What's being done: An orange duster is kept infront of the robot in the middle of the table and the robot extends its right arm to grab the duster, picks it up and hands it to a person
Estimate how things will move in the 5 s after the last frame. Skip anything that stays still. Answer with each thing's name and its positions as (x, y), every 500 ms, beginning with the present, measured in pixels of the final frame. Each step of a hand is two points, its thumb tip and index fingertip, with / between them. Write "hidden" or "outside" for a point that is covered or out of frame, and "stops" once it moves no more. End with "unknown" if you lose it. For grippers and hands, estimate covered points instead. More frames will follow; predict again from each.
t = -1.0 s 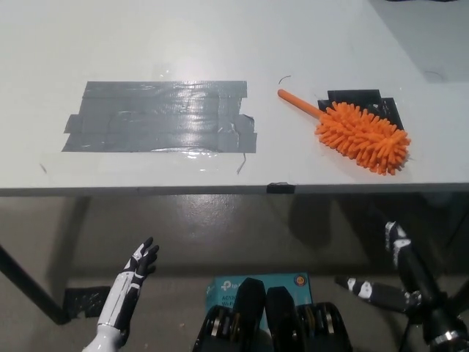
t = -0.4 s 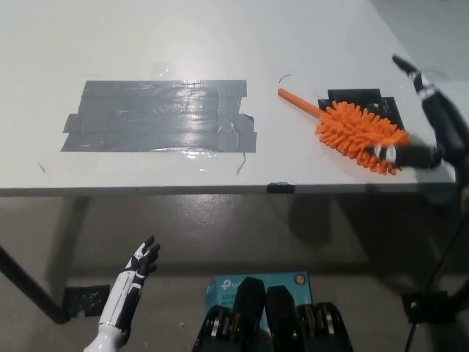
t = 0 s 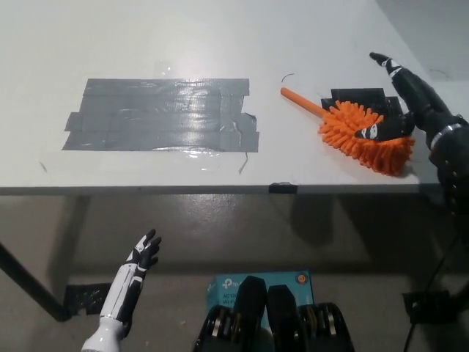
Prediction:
orange duster: (358, 133) (355, 132) (355, 131) (360, 115) (366, 110) (381, 107) (374, 106) (329, 106) (310, 97) (310, 87) hidden
left robot hand: (144, 239)/(154, 230) (145, 236)/(155, 227) (147, 234)/(156, 224) (147, 227)/(157, 217) (148, 225)/(158, 214) (149, 225)/(159, 215) (149, 225)/(159, 215) (149, 225)/(159, 215) (149, 218)/(160, 208) (150, 214)/(160, 204) (151, 210)/(161, 200)
right robot hand: (355, 134)/(370, 54) (353, 158)/(355, 95) (351, 155)/(361, 103) (361, 138)/(363, 97) (368, 131)/(368, 97) (374, 122)/(376, 99) (367, 111)/(364, 101) (322, 109)/(310, 95) (303, 96)/(293, 79) (304, 85)/(290, 71) (308, 77)/(290, 67)
human hand: outside outside outside outside outside outside outside outside (313, 61)/(289, 75) (315, 54)/(297, 62) outside

